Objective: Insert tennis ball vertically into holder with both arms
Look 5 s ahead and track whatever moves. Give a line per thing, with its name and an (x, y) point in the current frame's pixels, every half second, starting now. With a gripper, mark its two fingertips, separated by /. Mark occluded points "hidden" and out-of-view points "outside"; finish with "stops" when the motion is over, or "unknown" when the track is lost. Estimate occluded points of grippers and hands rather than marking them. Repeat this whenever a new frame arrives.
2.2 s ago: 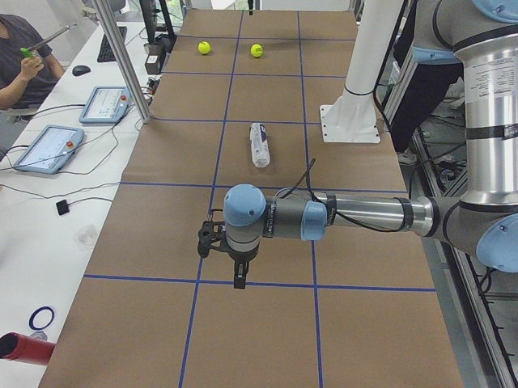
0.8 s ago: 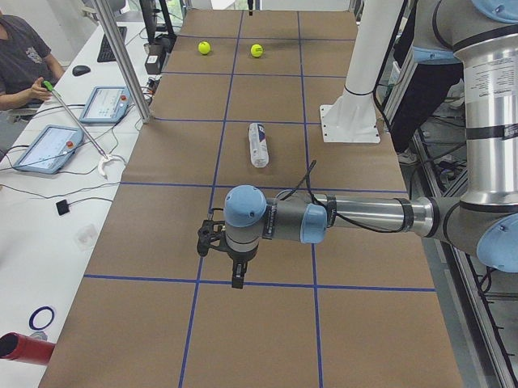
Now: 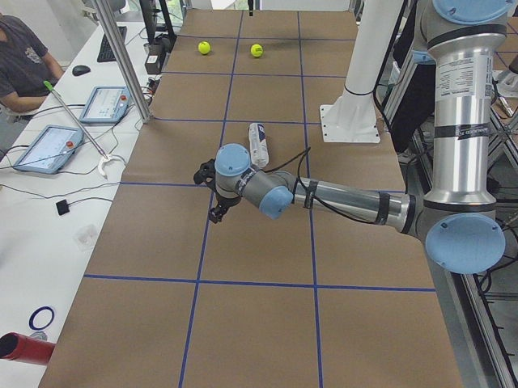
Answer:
robot's left gripper: (220, 220)/(235, 204) (226, 173)/(246, 163) (236, 146)/(256, 140) (242, 127)/(261, 123) (254, 123)/(272, 123) (253, 124)/(271, 125) (250, 125)/(268, 126) (247, 126)/(265, 127) stops

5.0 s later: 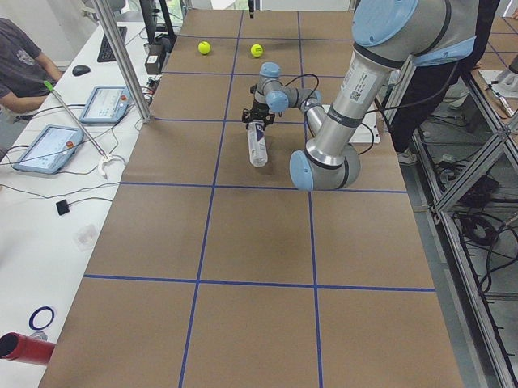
clear tennis ball can: (257, 144) (255, 142) (252, 132) (247, 116) (242, 100) (242, 92) (246, 92) (248, 91) stops
robot's left gripper: (247, 128)/(263, 130) (247, 129)/(262, 130) (240, 112)/(254, 113) (228, 83)/(242, 82) (225, 73)/(238, 68) (236, 79)/(248, 72) stops
robot's right gripper: (256, 21)/(255, 15) (256, 21)/(255, 15) (256, 21)/(255, 15) (256, 21)/(255, 15) (254, 20)/(252, 14) (256, 27)/(253, 21) (260, 39)/(257, 33) (262, 46)/(258, 39) (261, 53)/(258, 47) (262, 57)/(258, 51) (261, 57)/(258, 52)

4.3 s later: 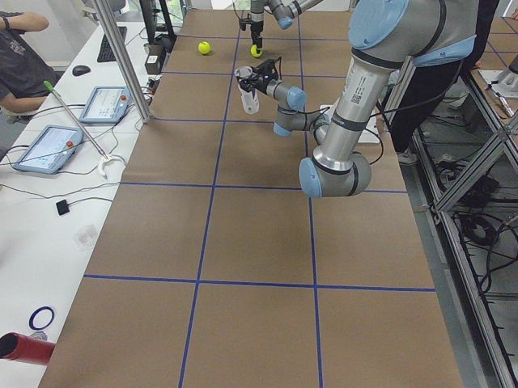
clear tennis ball can: (248, 91) (249, 93) (250, 95) (252, 95) (252, 93) (251, 94) (251, 95) (252, 97) (255, 98) (257, 99) (259, 100)
yellow tennis ball with logo: (257, 51) (256, 49) (253, 47) (245, 42) (242, 41) (243, 42) (243, 44) (244, 45) (244, 46) (245, 50) (246, 54)
robot's left gripper: (238, 77)/(250, 69) (238, 80)/(251, 71) (242, 82)/(254, 74) (244, 82)/(255, 74) (244, 80)/(256, 73) (245, 84)/(257, 76) (245, 83)/(256, 75) (245, 83)/(256, 76) (249, 84)/(260, 78) (252, 85)/(263, 78) (252, 86)/(264, 79)
robot's right gripper: (261, 56)/(258, 49) (262, 58)/(259, 53) (258, 52)/(255, 48) (250, 48)/(248, 44) (246, 45)/(246, 42) (245, 48)/(246, 46) (246, 50)/(248, 47) (246, 49)/(248, 47) (246, 50)/(247, 48) (248, 54)/(249, 52) (248, 58)/(250, 56)

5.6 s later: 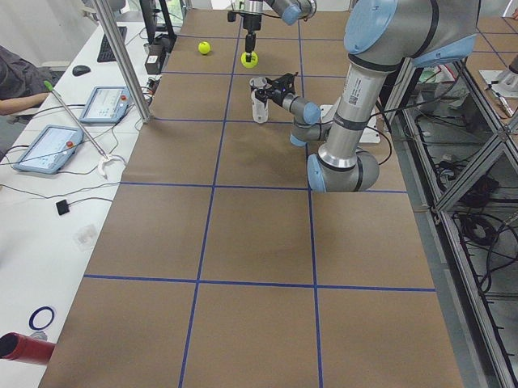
yellow tennis ball with logo: (249, 60) (254, 63) (258, 67) (262, 71) (264, 72) (264, 85) (264, 101) (265, 116) stops
robot's right gripper: (251, 64)/(253, 61) (254, 70)/(255, 68) (258, 74)/(260, 71) (263, 76)/(265, 73) (265, 77)/(267, 74) (267, 79)/(268, 75) (267, 80)/(268, 75) (262, 76)/(264, 72) (254, 68)/(257, 64) (237, 55)/(240, 51) (216, 46)/(219, 39)

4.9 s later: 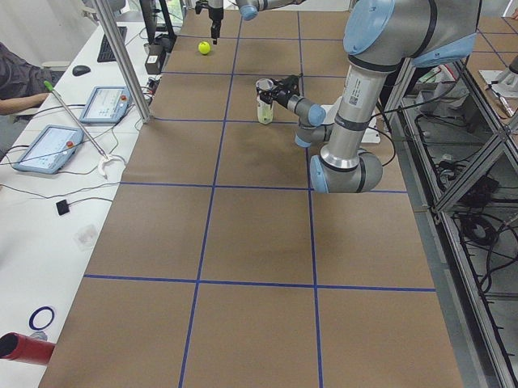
yellow tennis ball: (204, 48) (204, 48) (204, 48) (204, 48) (204, 48) (205, 47) (211, 42) (228, 44) (252, 53) (261, 64) (263, 69)
robot's right gripper: (220, 47)/(223, 40) (208, 47)/(211, 40) (206, 48)/(209, 40) (206, 50)/(209, 42) (208, 53)/(210, 44) (208, 52)/(210, 46) (209, 46)/(212, 41) (234, 45)/(238, 42) (254, 54)/(259, 52) (264, 66)/(268, 65) (265, 70)/(270, 68)

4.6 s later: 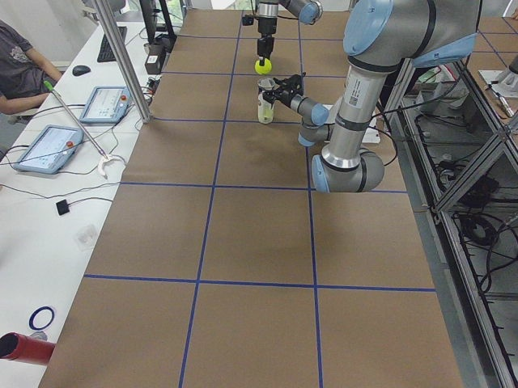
yellow tennis ball: (263, 66) (263, 70) (264, 73) (264, 85) (265, 100) stops
robot's left gripper: (260, 88)/(273, 80) (259, 88)/(271, 80) (259, 88)/(271, 81) (259, 89)/(271, 81) (259, 89)/(271, 81) (259, 89)/(271, 81) (258, 88)/(272, 78) (258, 92)/(272, 81) (240, 99)/(252, 87) (222, 111)/(232, 104) (208, 125)/(217, 122)
robot's right gripper: (264, 68)/(269, 66) (265, 71)/(270, 69) (265, 74)/(270, 72) (265, 77)/(269, 74) (264, 76)/(270, 72) (262, 73)/(269, 70) (258, 69)/(266, 65) (251, 64)/(259, 60) (240, 51)/(246, 46) (232, 44)/(236, 37) (228, 39)/(232, 32)

